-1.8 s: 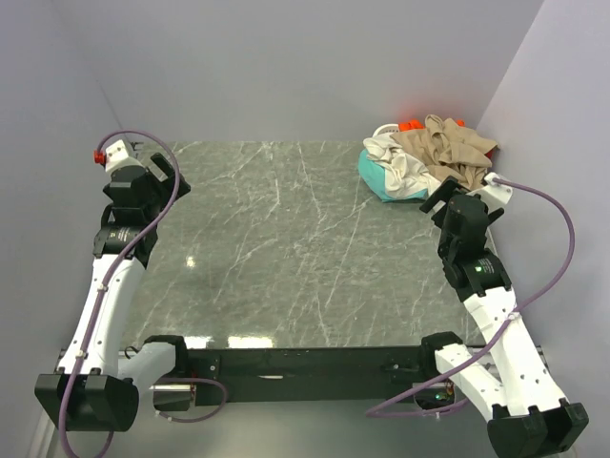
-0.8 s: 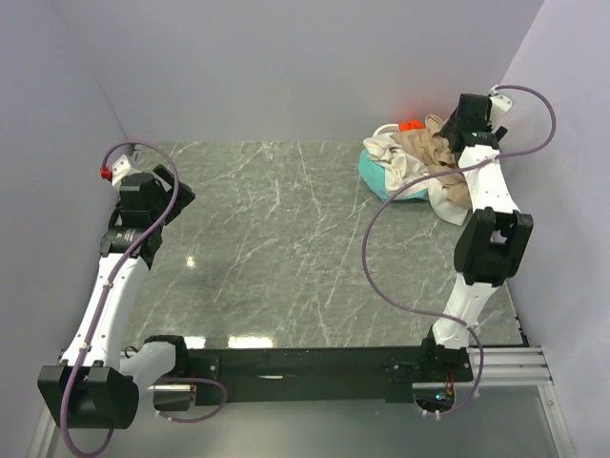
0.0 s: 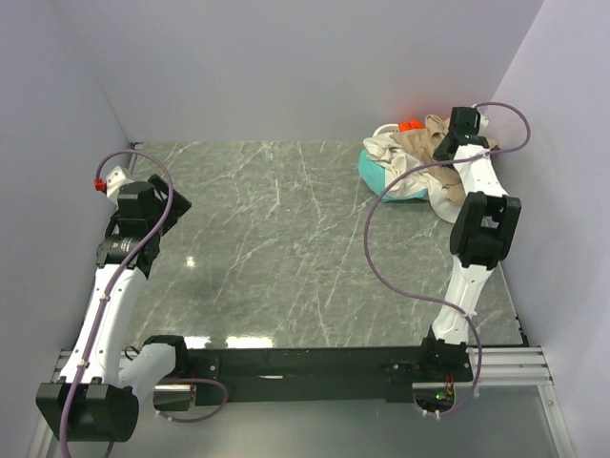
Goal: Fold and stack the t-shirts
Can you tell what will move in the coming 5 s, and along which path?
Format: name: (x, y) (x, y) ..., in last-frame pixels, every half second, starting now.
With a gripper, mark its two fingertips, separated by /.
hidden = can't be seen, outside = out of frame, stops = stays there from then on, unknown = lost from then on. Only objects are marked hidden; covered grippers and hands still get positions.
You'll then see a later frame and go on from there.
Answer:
tan t-shirt: (446, 153) (441, 154) (416, 148) (340, 179) (288, 219) (295, 258) (295, 258) (295, 258) (296, 251) (287, 218) (286, 190)
robot's left gripper: (159, 221)/(183, 198) (164, 211)/(190, 190) (171, 206)/(197, 185) (167, 207)/(194, 187) (163, 222)/(190, 201) (179, 247)/(203, 228) (206, 275)/(230, 259) (216, 287)/(235, 276) (234, 264)/(234, 264) (210, 202)/(210, 202) (147, 186)/(147, 186)
robot's right gripper: (443, 162)/(443, 162) (454, 126)/(454, 126) (414, 78)/(414, 78) (321, 41)/(321, 41) (330, 136)/(333, 136) (321, 205)/(345, 201) (288, 231)/(309, 226) (291, 232)/(308, 227) (308, 220)/(308, 220) (343, 162)/(343, 162) (407, 120)/(407, 120)

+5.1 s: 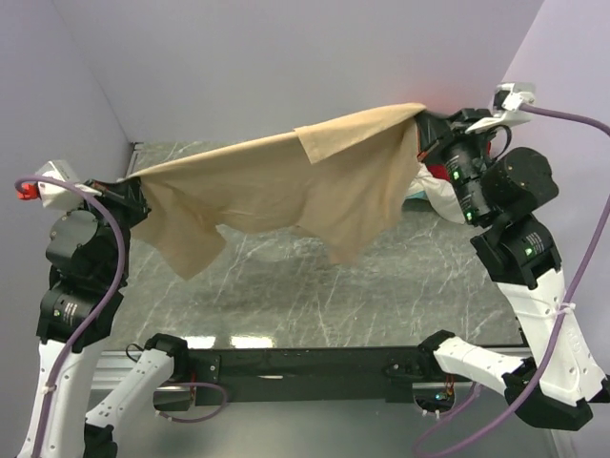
tan t-shirt: (286, 182) (281, 208) (277, 226) (277, 227) (276, 227) (276, 227) (276, 227) (276, 227) (276, 226) stops
robot's left gripper: (137, 175)/(137, 175) (182, 172)/(197, 164) (178, 217)/(206, 200) (182, 263)/(205, 240) (173, 285)/(188, 264) (173, 288)/(182, 275) (177, 285)/(181, 279) (175, 263)/(175, 263) (163, 245)/(163, 245) (162, 245)/(162, 245) (155, 247)/(155, 247)
robot's right gripper: (421, 107)/(421, 107) (371, 93)/(372, 93) (329, 175)/(355, 172) (300, 236)/(319, 233) (298, 239)/(316, 237) (302, 235)/(320, 234) (307, 229)/(326, 228) (329, 244)/(350, 243) (354, 281)/(378, 282) (350, 297)/(365, 299) (343, 260)/(343, 260)

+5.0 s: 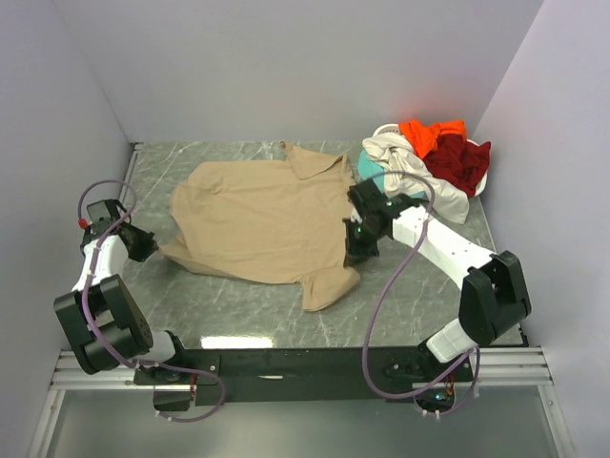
tan t-shirt: (274, 222) (274, 223) (274, 223) (274, 223) (274, 223) (274, 220) (276, 184) (268, 148) (290, 143) (283, 205) (285, 132)
robot's left gripper: (156, 246)/(156, 246) (155, 248)/(155, 248) (156, 250)/(156, 250) (157, 253)/(157, 253) (157, 253)/(157, 253) (154, 252)/(154, 252) (116, 174)/(116, 174) (90, 110)/(90, 110) (64, 85)/(64, 85) (138, 147)/(138, 147) (115, 113)/(115, 113)
robot's right gripper: (345, 266)/(345, 266) (351, 273)/(364, 273) (361, 274)/(372, 276) (359, 272)/(369, 273) (359, 274)/(362, 274) (359, 261)/(359, 261) (364, 139)/(364, 139) (381, 74)/(381, 74) (523, 9)/(523, 9) (365, 52)/(365, 52) (400, 21)/(400, 21)

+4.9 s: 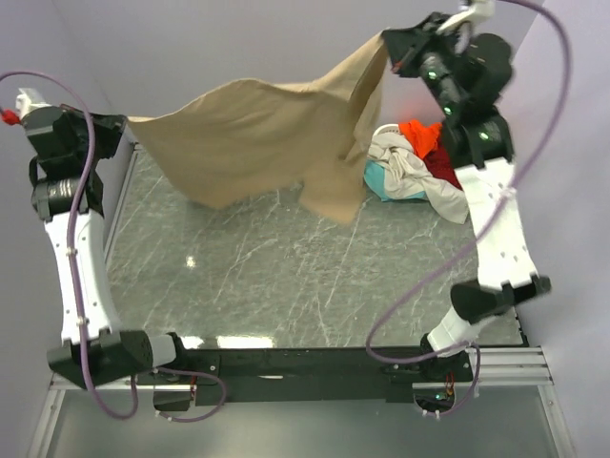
tan t-shirt: (276, 135) (321, 129) (279, 197) (271, 250) (273, 260) (272, 260) (270, 251) (269, 237) (269, 234) (269, 234) (267, 229)
robot's left gripper: (121, 116)/(121, 116) (37, 132)/(37, 132) (88, 149)/(88, 149) (141, 196)/(155, 172) (162, 243)/(178, 217) (173, 256)/(189, 233) (173, 239)/(188, 217) (177, 210)/(193, 190) (177, 208)/(196, 189) (177, 236)/(197, 217) (178, 231)/(198, 213)
robot's right gripper: (385, 30)/(385, 30) outside outside (327, 129)/(350, 132) (309, 175)/(330, 175) (316, 219)/(335, 221) (320, 219)/(339, 222) (321, 197)/(339, 202) (325, 193)/(343, 197) (319, 218)/(338, 220) (320, 225)/(339, 228)

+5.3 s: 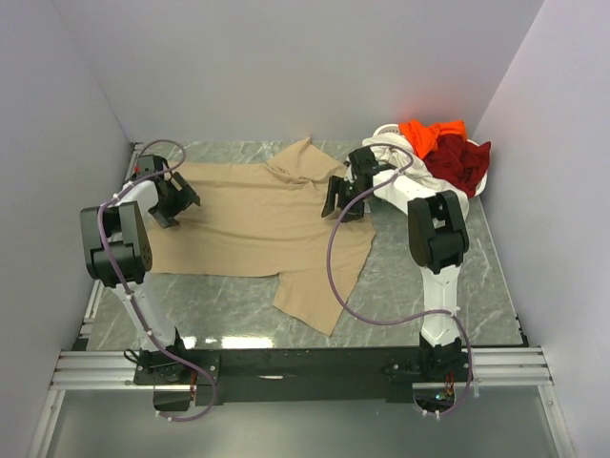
robot's left gripper: (178, 222)/(198, 205) (158, 216)/(174, 201) (140, 261)/(148, 251) (135, 268)/(142, 259) (135, 270)/(141, 262) (136, 272)/(141, 266) (138, 267)/(138, 267) (135, 262)/(135, 262) (135, 262)/(135, 262) (138, 261)/(138, 261) (140, 260)/(140, 260)
robot's right gripper: (324, 216)/(341, 220) (325, 213)/(343, 218) (323, 211)/(341, 217) (323, 207)/(340, 213) (323, 207)/(340, 213) (323, 209)/(341, 215) (327, 214)/(345, 220) (332, 266)/(351, 265) (329, 319)/(346, 316) (319, 341)/(336, 337) (322, 337)/(331, 335)

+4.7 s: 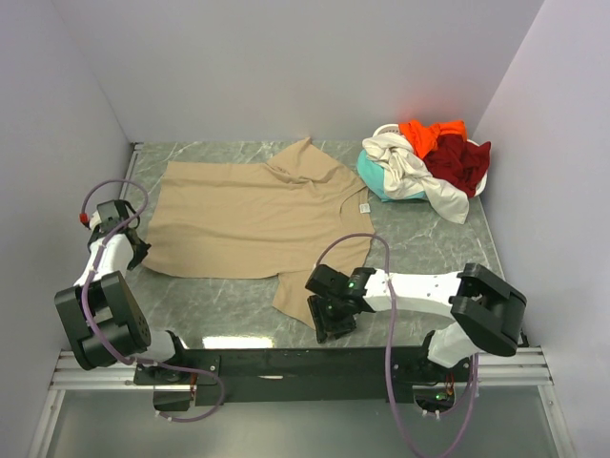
tan t-shirt: (265, 225) (265, 226) (265, 226) (266, 229) (265, 228) (264, 219) (262, 209) stops
robot's left gripper: (138, 260)/(138, 260) (140, 261)/(140, 261) (137, 259)/(137, 259) (129, 254)/(129, 254) (135, 250)/(135, 250) (143, 236)/(143, 236) (146, 211)/(146, 211) (152, 210)/(153, 209) (162, 209)/(184, 193) (167, 241)/(191, 224) (170, 249)/(193, 231)
robot's right gripper: (318, 340)/(334, 336) (327, 335)/(328, 335) (335, 330)/(335, 330) (349, 329)/(349, 329) (348, 302)/(348, 302) (343, 245)/(343, 245) (347, 204)/(347, 204) (351, 197)/(351, 197) (342, 220)/(364, 219) (355, 250)/(371, 250) (360, 252)/(370, 252)

